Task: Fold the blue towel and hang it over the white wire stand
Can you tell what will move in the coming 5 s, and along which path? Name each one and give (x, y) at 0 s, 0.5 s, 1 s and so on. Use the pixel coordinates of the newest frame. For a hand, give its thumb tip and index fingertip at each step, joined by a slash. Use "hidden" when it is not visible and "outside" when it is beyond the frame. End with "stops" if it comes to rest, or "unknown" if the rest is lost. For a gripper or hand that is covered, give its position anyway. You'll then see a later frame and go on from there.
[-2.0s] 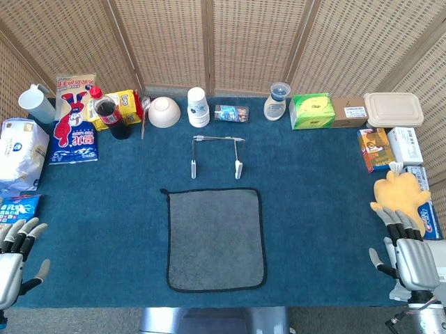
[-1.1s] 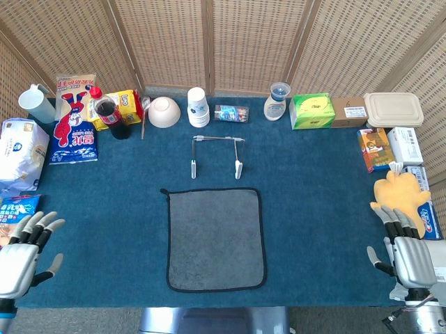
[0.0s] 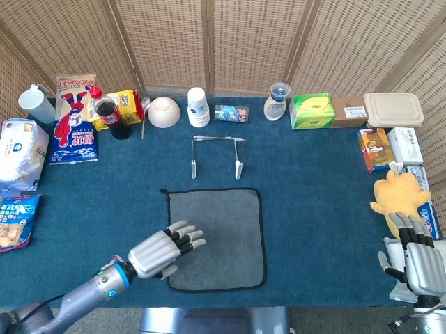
left robot hand: (176, 267)/(206, 241) (196, 284)/(224, 259) (203, 287)/(231, 262) (210, 291)/(238, 268) (213, 287)/(241, 265) (215, 282)/(243, 258) (218, 287)/(246, 264) (221, 282)/(248, 259) (217, 281)/(235, 266) (219, 285)/(239, 267) (221, 279)/(239, 263)
right robot hand: (380, 252)/(389, 213) (384, 252)/(393, 214) (385, 252)/(394, 214) (388, 252)/(397, 215) stops

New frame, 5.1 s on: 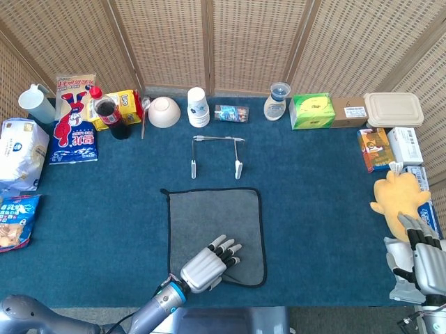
grey and blue towel: (215, 237) (215, 237) (215, 237) (215, 236) (215, 235) (215, 235) (215, 230) (215, 225) (215, 220) (215, 216) (215, 213)
left robot hand: (221, 278)/(239, 262) (221, 277)/(238, 260) (222, 284)/(240, 269) (223, 278)/(238, 262) (222, 275)/(229, 268) (222, 272)/(225, 266) (221, 252)/(224, 246) (220, 235)/(223, 229) (219, 222)/(222, 217) (219, 212)/(222, 206) (221, 207)/(224, 201)
right robot hand: (388, 253)/(398, 216) (390, 254)/(399, 217) (390, 255)/(399, 218) (391, 255)/(401, 219) (390, 255)/(400, 219) (390, 255)/(400, 219) (391, 255)/(401, 219) (391, 256)/(401, 220) (392, 257)/(402, 220) (395, 257)/(404, 221) (397, 257)/(408, 221)

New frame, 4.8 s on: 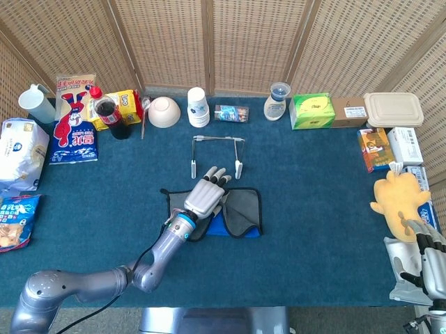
left robot hand: (220, 207)/(223, 202) (222, 205)/(224, 200) (220, 208)/(231, 191) (222, 212)/(235, 194) (216, 220)/(228, 204) (195, 233)/(208, 216) (186, 236)/(199, 219) (187, 236)/(199, 219) (192, 234)/(199, 222) (190, 228)/(192, 221) (182, 214)/(183, 208)
right robot hand: (397, 257)/(407, 221) (398, 257)/(409, 221) (397, 257)/(408, 221) (394, 256)/(405, 220) (391, 255)/(401, 219) stops

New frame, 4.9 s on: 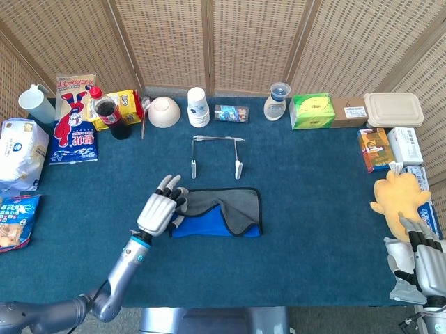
left robot hand: (183, 216)/(184, 211) (180, 204)/(181, 198) (176, 199)/(176, 193) (174, 200)/(177, 188) (174, 200)/(180, 180) (173, 201)/(180, 182) (173, 201)/(179, 183) (175, 202)/(182, 186) (179, 199)/(186, 183) (178, 197)/(185, 181) (177, 194)/(183, 177)

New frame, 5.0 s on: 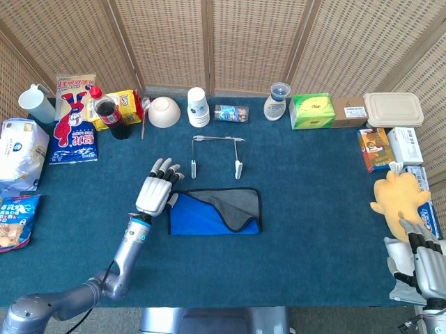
left robot hand: (177, 194)/(183, 177) (180, 199)/(187, 182) (157, 210)/(165, 191) (126, 222)/(134, 200) (94, 234)/(99, 211) (75, 240)/(79, 218) (69, 239)/(72, 216) stops
right robot hand: (390, 257)/(399, 220) (388, 256)/(398, 219) (362, 248)/(366, 210) (329, 241)/(325, 202) (304, 240)/(293, 204) (283, 240)/(267, 209) (261, 238)/(243, 210) (248, 232)/(228, 205) (249, 230)/(229, 205) (249, 228)/(228, 203) (245, 228)/(223, 199)

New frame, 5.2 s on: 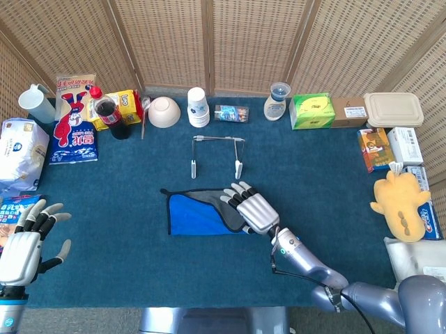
right robot hand: (243, 228)/(220, 198) (248, 222)/(228, 187) (251, 219)/(233, 184) (244, 222)/(227, 189) (245, 216)/(230, 183) (257, 209)/(244, 175) (262, 209)/(250, 174) (255, 215)/(243, 180) (252, 213)/(239, 178) (254, 207)/(244, 179) (252, 206)/(248, 192)

